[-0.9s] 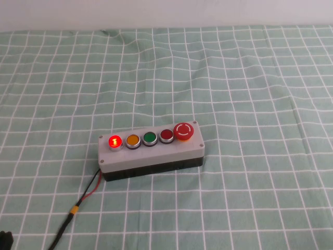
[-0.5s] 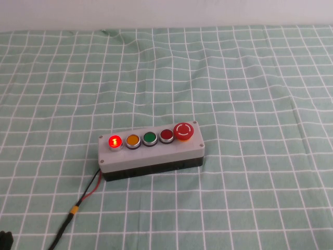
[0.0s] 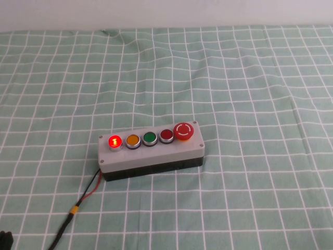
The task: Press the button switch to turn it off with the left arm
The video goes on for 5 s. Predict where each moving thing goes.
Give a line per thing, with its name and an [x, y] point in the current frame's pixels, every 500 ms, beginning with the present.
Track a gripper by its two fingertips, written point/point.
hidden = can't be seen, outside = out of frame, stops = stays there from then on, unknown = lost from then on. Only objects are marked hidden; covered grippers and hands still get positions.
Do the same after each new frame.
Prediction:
robot's left gripper: [7, 239]/[7, 239] [4, 233]/[4, 233] outside outside outside outside outside [4, 82]/[4, 82] [52, 92]/[52, 92] [103, 96]/[103, 96] [110, 122]/[110, 122]

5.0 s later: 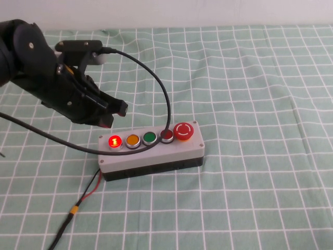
robot's left gripper: [110, 122]/[110, 122] [116, 138]/[116, 138] [119, 136]/[119, 136] [114, 129]/[114, 129] [88, 80]/[88, 80] [32, 109]/[32, 109] [11, 205]/[11, 205] [14, 217]/[14, 217] [11, 211]/[11, 211] outside [14, 228]/[15, 228]

